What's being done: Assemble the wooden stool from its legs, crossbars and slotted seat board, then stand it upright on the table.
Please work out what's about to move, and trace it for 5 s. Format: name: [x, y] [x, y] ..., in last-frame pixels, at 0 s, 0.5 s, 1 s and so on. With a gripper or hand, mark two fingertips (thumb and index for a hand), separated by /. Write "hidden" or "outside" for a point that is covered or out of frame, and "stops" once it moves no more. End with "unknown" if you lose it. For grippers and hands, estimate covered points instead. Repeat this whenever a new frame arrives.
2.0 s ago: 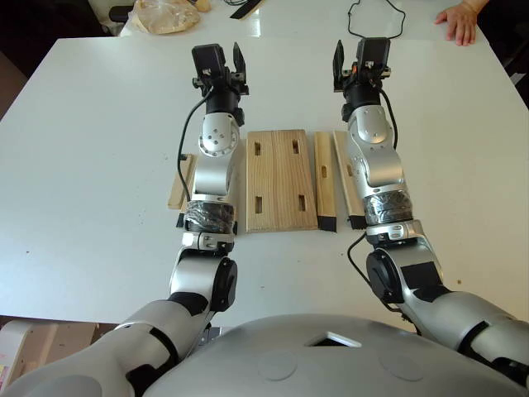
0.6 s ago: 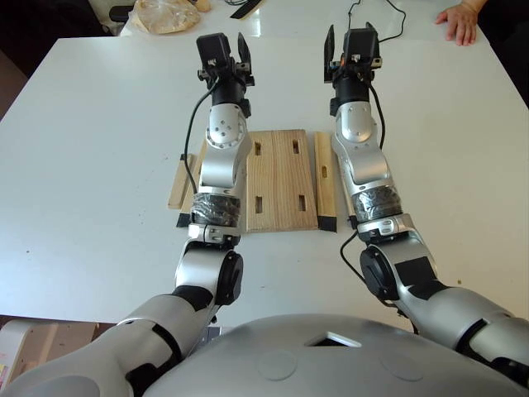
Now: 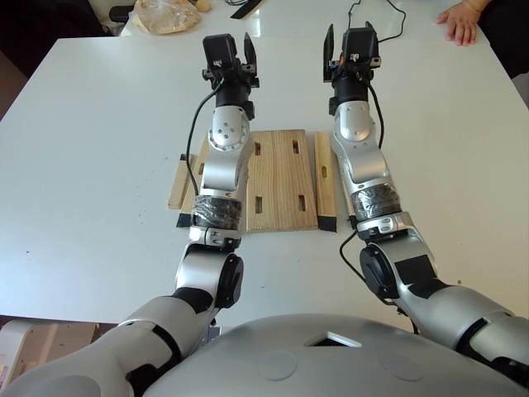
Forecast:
short wooden crossbar: [181, 181] [181, 181] [181, 181] [181, 181] [182, 178] [165, 71] [208, 22] [287, 37] [301, 50] [315, 62] [334, 84]
left gripper: [215, 36]/[246, 32] [169, 88]/[193, 88] [162, 160]/[182, 165] [167, 179]/[187, 186] [169, 184]/[185, 188] [155, 92]/[171, 92] [192, 52]/[207, 55] [260, 69]/[273, 80] [270, 82]/[283, 93] [281, 94]/[294, 107] [257, 96]/[272, 106]
right gripper: [331, 23]/[367, 21] [341, 43]/[374, 43] [345, 45]/[379, 45] [351, 63]/[384, 64] [355, 65]/[388, 67] [346, 61]/[378, 63] [331, 35]/[363, 36] [318, 0]/[351, 0] [322, 0]/[349, 0] [325, 0]/[348, 0] [332, 43]/[347, 36]
human hand: [436, 22]/[448, 39] [445, 17]/[444, 32] [470, 8]/[469, 14] outside [507, 29]/[512, 41] [496, 28]/[497, 39] [489, 31]/[489, 41] [489, 36]/[492, 45] outside outside outside

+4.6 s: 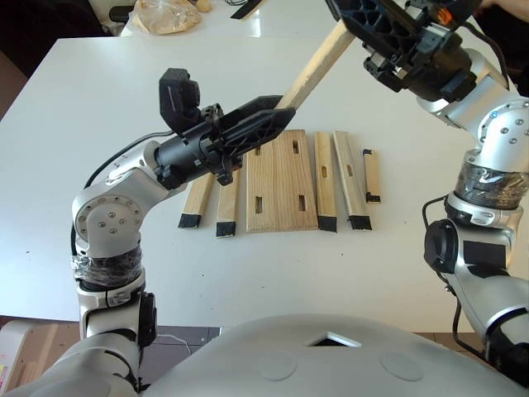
short wooden crossbar: [318, 65] [338, 88] [357, 117] [364, 149] stops
left gripper: [283, 96]/[296, 109] [251, 96]/[266, 105] [225, 90]/[242, 91] [237, 69]/[257, 59] [254, 66]/[278, 60] [254, 66]/[278, 60] [254, 65]/[278, 59] [255, 64]/[279, 57] [252, 58]/[278, 51] stops
right gripper: [326, 0]/[347, 0] [333, 54]/[347, 45] [342, 109]/[348, 93] [349, 145]/[350, 129] [347, 150]/[348, 135] [347, 149]/[347, 134] [345, 153]/[347, 138] [343, 163]/[345, 149] [336, 110]/[349, 88] [330, 75]/[348, 55] [334, 46]/[356, 28]

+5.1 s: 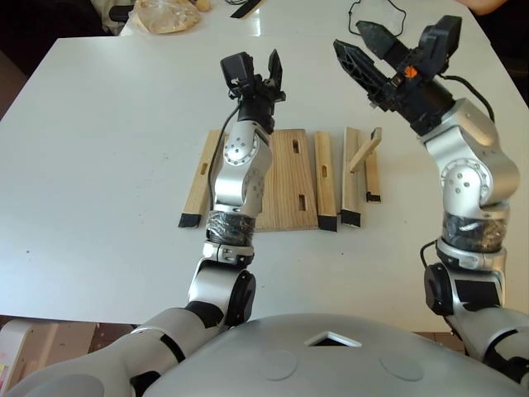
short wooden crossbar: [365, 150] [365, 150] [365, 150] [362, 148] [357, 145] [353, 142] [412, 50] [406, 37] [380, 68] [364, 89] [351, 81]
wooden leg with black tip: [351, 176] [351, 176] [351, 176] [349, 173] [346, 169] [344, 165] [358, 79] [330, 78] [306, 108] [293, 127] [284, 120]
left gripper: [249, 55]/[275, 49] [245, 59]/[270, 52] [241, 62]/[266, 56] [239, 63]/[264, 56] [239, 61]/[264, 54] [238, 60]/[264, 52] [266, 17]/[280, 10] [286, 52]/[292, 40] [298, 77]/[306, 67] [304, 90]/[315, 83] [296, 86]/[306, 79]
right gripper: [335, 41]/[357, 22] [335, 102]/[358, 87] [335, 163]/[359, 151] [338, 186]/[360, 176] [341, 184]/[362, 176] [345, 182]/[363, 175] [365, 109]/[378, 108] [357, 125]/[363, 114] [342, 157]/[345, 142] [333, 174]/[334, 158] [332, 171]/[332, 154]

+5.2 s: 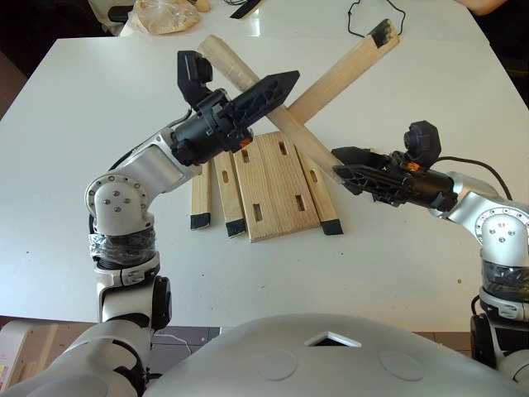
short wooden crossbar: [344, 74] [274, 96] [267, 154] [272, 161] [287, 173] [281, 181] [271, 181] [269, 187] stops
wooden leg with black tip: [279, 114] [217, 110] [213, 158] [219, 163] [239, 175] [231, 179] [218, 180] [215, 190] stops
wooden leg with black tip: [201, 179] [201, 179] [201, 179] [201, 179] [203, 179] [201, 179] [201, 179] [201, 179] [201, 179] [199, 179] [169, 135]
slotted wooden seat board: [272, 185] [272, 185] [271, 184] [264, 178] [272, 171] [273, 175] [269, 181] stops
left gripper: [290, 80]/[299, 73] [235, 80]/[248, 95] [236, 134]/[246, 153] [243, 141]/[252, 162] [264, 158]/[272, 184] [259, 166]/[263, 192] [239, 184]/[244, 209] [217, 188]/[224, 210] [197, 178]/[214, 189] [190, 189]/[208, 198] [164, 158]/[186, 161]
right gripper: [332, 168]/[331, 151] [335, 142]/[345, 132] [337, 145]/[350, 136] [338, 148]/[350, 138] [329, 159]/[341, 147] [327, 158]/[340, 149] [327, 157]/[341, 150] [330, 162]/[345, 156] [336, 159]/[352, 153] [336, 167]/[352, 163] [354, 150]/[368, 149]

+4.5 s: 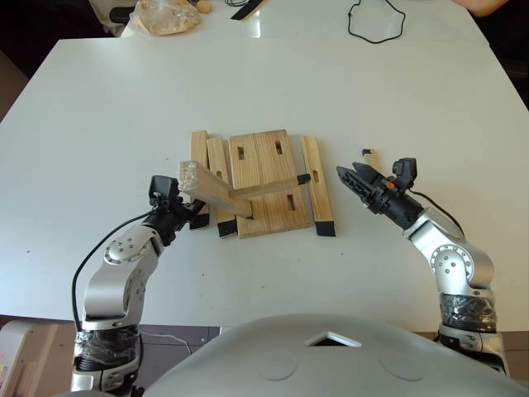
wooden leg with black tip: [199, 179] [169, 135] [140, 90] [124, 48] [165, 17] [267, 15] [308, 36] [316, 44] [322, 37] [353, 96] [341, 154]
left gripper: [190, 189]/[208, 198] [164, 158]/[186, 161] [139, 128]/[163, 124] [125, 87]/[152, 79] [162, 0]/[187, 0] [236, 38]/[262, 58] [255, 74]/[280, 102] [259, 83]/[281, 114] [262, 58]/[271, 80] [126, 7]/[141, 7] [111, 94]/[117, 88]
right gripper: [336, 167]/[352, 163] [354, 150]/[368, 149] [372, 133]/[384, 135] [388, 99]/[404, 103] [401, 0]/[438, 0] [366, 0]/[407, 0] [342, 0]/[380, 0] [346, 0]/[377, 0] [347, 0]/[374, 0] [321, 106]/[328, 81] [312, 169]/[314, 142]

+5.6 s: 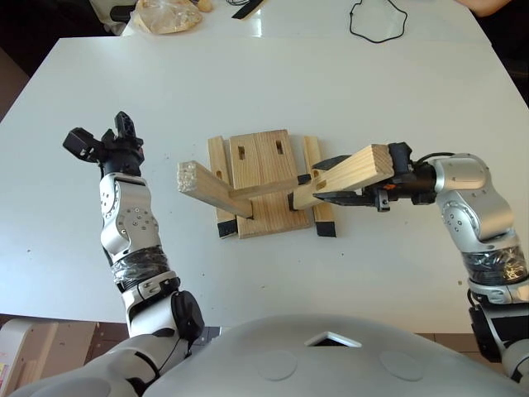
short wooden crossbar: [269, 187] [281, 181] [287, 184] [277, 163] [274, 147] [274, 142] [275, 138] [275, 137] [275, 137] [300, 141] [289, 140]
wooden leg with black tip: [215, 190] [226, 179] [232, 185] [225, 156] [223, 138] [222, 131] [225, 126] [225, 125] [226, 123] [256, 127] [244, 128]
wooden leg with black tip: [341, 178] [342, 169] [343, 172] [329, 155] [322, 142] [321, 136] [321, 133] [320, 131] [321, 131] [347, 134] [335, 131]
wooden leg with black tip: [318, 185] [320, 185] [325, 186] [324, 186] [324, 186] [324, 186] [324, 186] [324, 186] [324, 186] [338, 191] [338, 191]
slotted wooden seat board: [267, 184] [278, 178] [283, 182] [279, 167] [278, 155] [279, 149] [279, 147] [279, 146] [280, 145] [298, 149] [289, 148]
left gripper: [118, 117]/[123, 111] [128, 127]/[132, 122] [132, 123]/[136, 117] [244, 84]/[261, 85] [278, 95]/[292, 96] [284, 140]/[292, 140] [298, 63]/[307, 61] [286, 132]/[294, 131] outside [232, 108]/[241, 108] [207, 112]/[215, 110]
right gripper: [312, 195]/[312, 166] [315, 185]/[313, 160] [316, 189]/[313, 164] [302, 169]/[303, 145] [296, 155]/[299, 132] [296, 149]/[298, 126] [297, 146]/[300, 124] [295, 145]/[298, 122] [296, 144]/[300, 122] [322, 148]/[323, 126] [313, 145]/[316, 117]

